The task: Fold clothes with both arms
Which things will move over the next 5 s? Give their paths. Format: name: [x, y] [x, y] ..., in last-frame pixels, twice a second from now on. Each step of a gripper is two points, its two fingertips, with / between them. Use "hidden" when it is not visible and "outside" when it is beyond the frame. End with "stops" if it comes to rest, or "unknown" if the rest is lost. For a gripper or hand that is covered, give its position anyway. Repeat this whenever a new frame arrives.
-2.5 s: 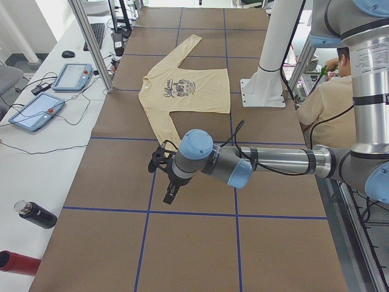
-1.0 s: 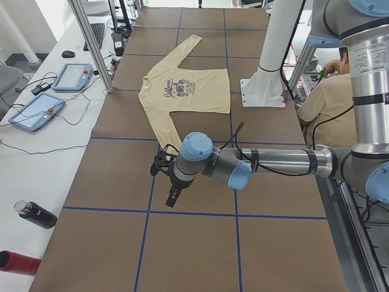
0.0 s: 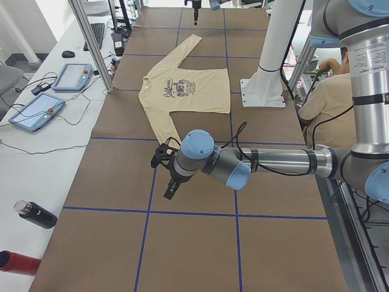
robot's left gripper: [168, 194]/[178, 175] [167, 192]/[178, 174] [167, 192]/[178, 173] [167, 192]/[178, 173] [166, 192]/[177, 173] [166, 192]/[177, 173] [166, 192]/[177, 173] [166, 194]/[177, 175] [167, 193]/[177, 174] [165, 191]/[176, 172] [154, 175]/[164, 158]
robot's right gripper: [195, 28]/[196, 24] [193, 34]/[194, 30] [193, 36]/[193, 32] [193, 37]/[193, 35] [193, 36]/[193, 36] [187, 35]/[187, 35] [173, 46]/[173, 46] [158, 63]/[158, 63] [151, 77]/[151, 77] [152, 90]/[152, 90] [154, 97]/[154, 96]

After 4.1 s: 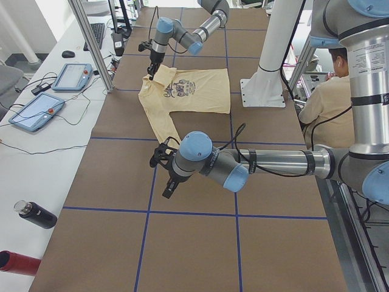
robot's left gripper: [167, 192]/[177, 174] [162, 188]/[173, 169] [153, 174]/[163, 157] [159, 173]/[167, 157] [171, 180]/[177, 163] [180, 180]/[185, 165] [182, 180]/[185, 170] [182, 181]/[185, 171] [181, 179]/[183, 172] [181, 165]/[181, 165] [178, 135]/[178, 135]
robot's right gripper: [151, 81]/[151, 81] [153, 92]/[153, 92] [153, 97]/[154, 97] [150, 97]/[156, 92] [150, 86]/[157, 82] [155, 79]/[161, 75] [156, 77]/[162, 73] [156, 77]/[162, 74] [156, 77]/[162, 74] [157, 76]/[163, 73] [162, 63]/[167, 60]

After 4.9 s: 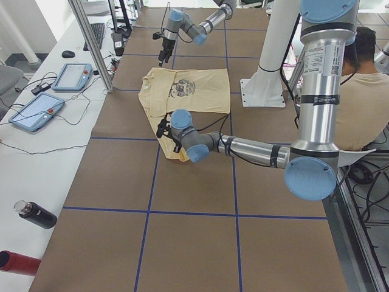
yellow long-sleeved shirt: [179, 99] [180, 96] [181, 94] stops
robot's left gripper: [179, 140]/[179, 140] [178, 96]/[178, 96] [171, 70]/[171, 70] [166, 59]/[166, 59] [169, 58]/[169, 58] [172, 57]/[172, 57] [176, 56]/[175, 54] [178, 57]/[176, 48] [178, 72]/[178, 62] [176, 83]/[177, 73] [178, 87]/[178, 76]
robot's right gripper: [161, 65]/[167, 61] [166, 51]/[170, 47] [169, 43]/[173, 39] [172, 42]/[175, 36] [172, 41]/[175, 36] [172, 41]/[175, 36] [171, 41]/[175, 36] [172, 44]/[176, 40] [185, 59]/[192, 56] [205, 68]/[213, 66] [217, 71]/[225, 68]

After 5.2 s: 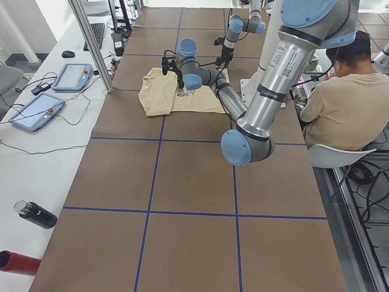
robot's left gripper: [179, 87]/[179, 76] [179, 87]/[179, 76] [179, 87]/[179, 76] [179, 87]/[179, 76] [183, 86]/[182, 75] [207, 98]/[204, 88] [226, 112]/[222, 103] [227, 115]/[223, 108] [227, 115]/[224, 109] [228, 115]/[225, 110] [231, 115]/[228, 111]
robot's right gripper: [218, 70]/[225, 67] [220, 71]/[228, 67] [222, 71]/[229, 68] [224, 71]/[226, 70] [225, 70]/[226, 70] stops

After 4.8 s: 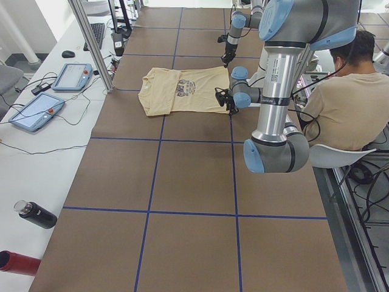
yellow long-sleeved shirt: [184, 91] [183, 90] [183, 89] [184, 88] [184, 87] [178, 89] [173, 90] [169, 90] stops
robot's left gripper: [230, 115]/[227, 110] [231, 114]/[230, 112] [229, 108]/[229, 108] [232, 98]/[232, 98] [233, 87]/[233, 87] [205, 90]/[205, 90] [179, 96]/[179, 96] [165, 100]/[165, 100] [157, 108]/[157, 108] [150, 109]/[150, 109] [148, 110]/[148, 108]
robot's right gripper: [226, 67]/[226, 67] [226, 67]/[226, 67] [225, 67]/[226, 67] [227, 63]/[227, 62] [227, 55]/[227, 55] [204, 56]/[204, 56] [179, 56]/[179, 56] [165, 59]/[165, 59] [158, 64]/[159, 64] [157, 66]/[157, 66] [156, 67]/[157, 66]

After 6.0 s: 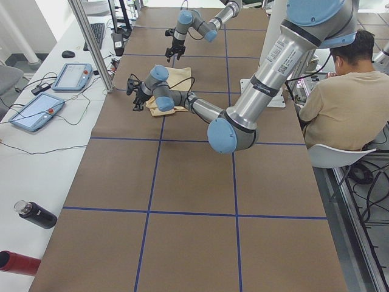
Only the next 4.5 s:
yellow long-sleeved shirt: [168, 91] [169, 90] [169, 90] [172, 88] [175, 86] [179, 84] [196, 79] [203, 77] stops
robot's left gripper: [134, 110]/[135, 104] [134, 114]/[135, 108] [135, 115]/[135, 109] [135, 117]/[135, 111] [136, 119]/[136, 113] [139, 108]/[140, 101] [174, 90]/[173, 82] [204, 93]/[202, 85] [213, 98]/[210, 91] [211, 99]/[208, 93]
robot's right gripper: [168, 63]/[177, 60] [180, 66]/[189, 64] [186, 70]/[194, 68] [187, 71]/[193, 69] [188, 68]/[188, 68] [202, 63]/[202, 63] [236, 66]/[236, 66] [241, 61]/[246, 58] [213, 58]/[222, 55] [204, 60]/[213, 58]

